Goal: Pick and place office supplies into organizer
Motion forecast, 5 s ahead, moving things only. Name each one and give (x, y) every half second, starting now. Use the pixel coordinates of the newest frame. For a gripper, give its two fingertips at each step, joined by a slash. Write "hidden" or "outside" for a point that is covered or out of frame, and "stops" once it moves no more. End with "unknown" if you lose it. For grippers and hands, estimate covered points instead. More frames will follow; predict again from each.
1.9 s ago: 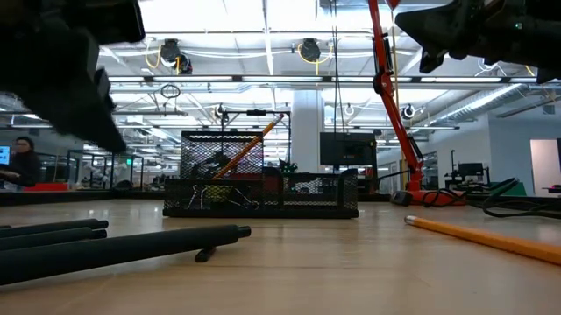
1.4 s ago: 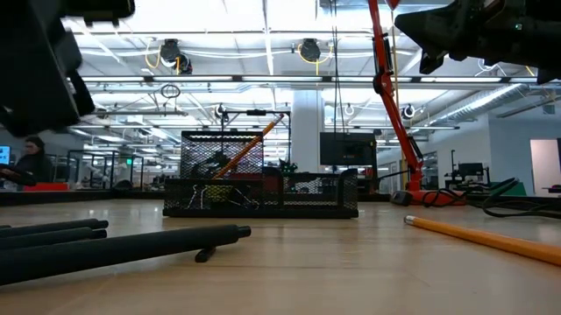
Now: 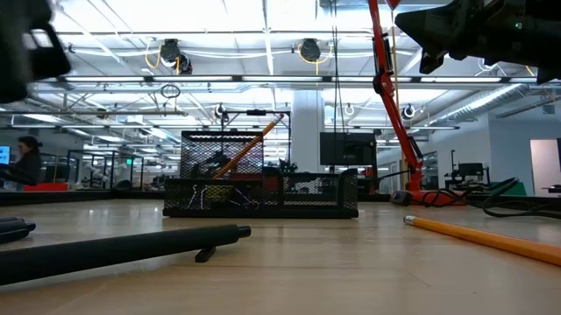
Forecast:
black pen: (9, 225) hidden hidden hidden hidden hidden hidden hidden hidden (31, 219) (33, 219)
robot's left gripper: outside outside outside outside outside outside outside outside outside (29, 229)/(29, 229) (52, 195)/(52, 196)

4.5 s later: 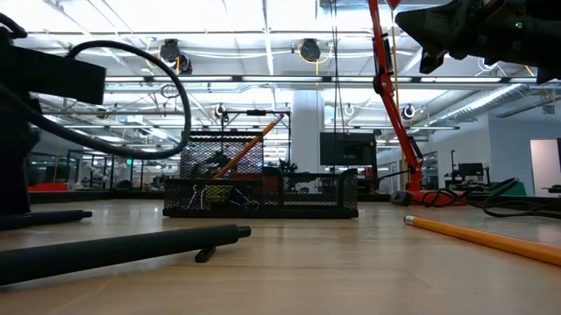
black pen: (31, 219) (33, 219) (35, 219) (35, 219) (32, 217) (62, 183) (149, 67) (223, 44) (234, 83) (231, 129) (237, 148)
black pen: hidden hidden (4, 213) (4, 213) (5, 219) (9, 222) stops
robot's left gripper: (29, 229)/(29, 229) (52, 195)/(52, 196) (60, 196)/(63, 199) (49, 228)/(54, 235) (41, 243)/(43, 246) (122, 199)/(122, 200) (208, 18)/(209, 16) (263, 4)/(264, 2) (266, 60)/(266, 59) (260, 98)/(260, 97) (263, 123)/(263, 123)

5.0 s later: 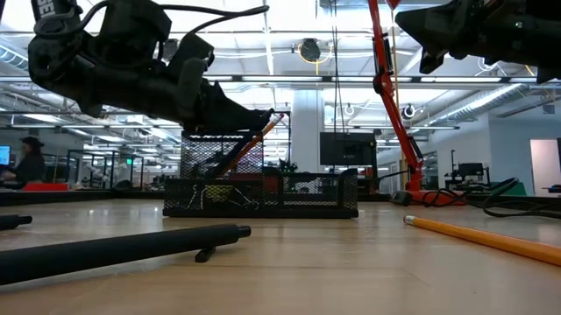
black pen: (237, 148) (231, 162) stops
robot's left gripper: (263, 123)/(263, 123) (261, 127)/(264, 123) (240, 83)/(239, 77) (23, 104)/outside outside outside outside outside outside outside outside

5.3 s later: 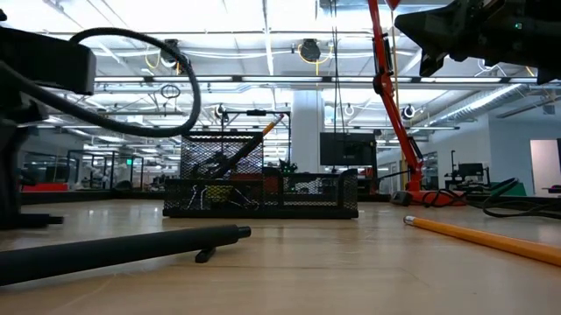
black pen: (18, 221) (48, 204) (107, 78) (148, 54) (210, 39) (234, 77) (238, 120) (239, 141) (236, 148) (233, 155) (233, 155)
robot's left gripper: outside (93, 205)/(92, 207) (151, 58)/(153, 57) (186, 23)/(185, 21) (240, 0)/outside (260, 55)/(260, 53) (266, 105)/(266, 103) (263, 125)/(263, 124) (262, 128)/(263, 125) (262, 121)/(263, 114) (222, 81)/(225, 72)

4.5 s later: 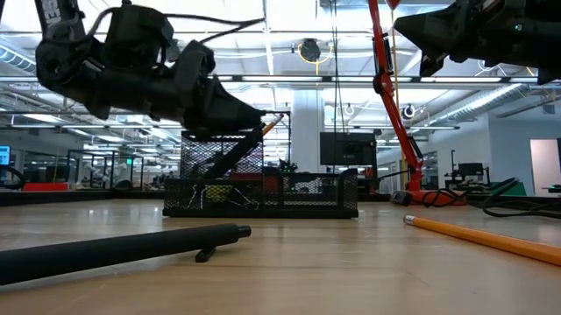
robot's left gripper: (262, 121)/(263, 114) (222, 81)/(225, 72) outside outside outside outside outside outside outside outside outside

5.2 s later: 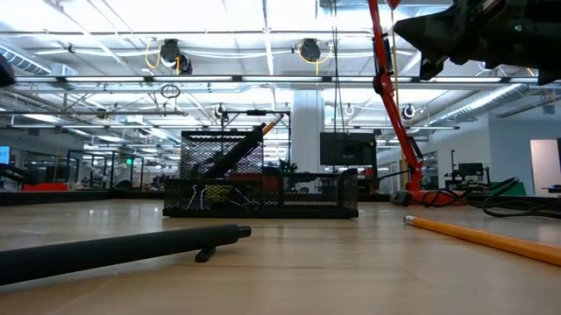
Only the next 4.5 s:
black pen: hidden hidden hidden hidden hidden (21, 222) (27, 221) (30, 220) stops
robot's left gripper: outside outside outside outside outside (89, 200)/(89, 200) (147, 157)/(147, 157) (63, 177)/(35, 179) (47, 225)/outside (27, 256)/(15, 263)

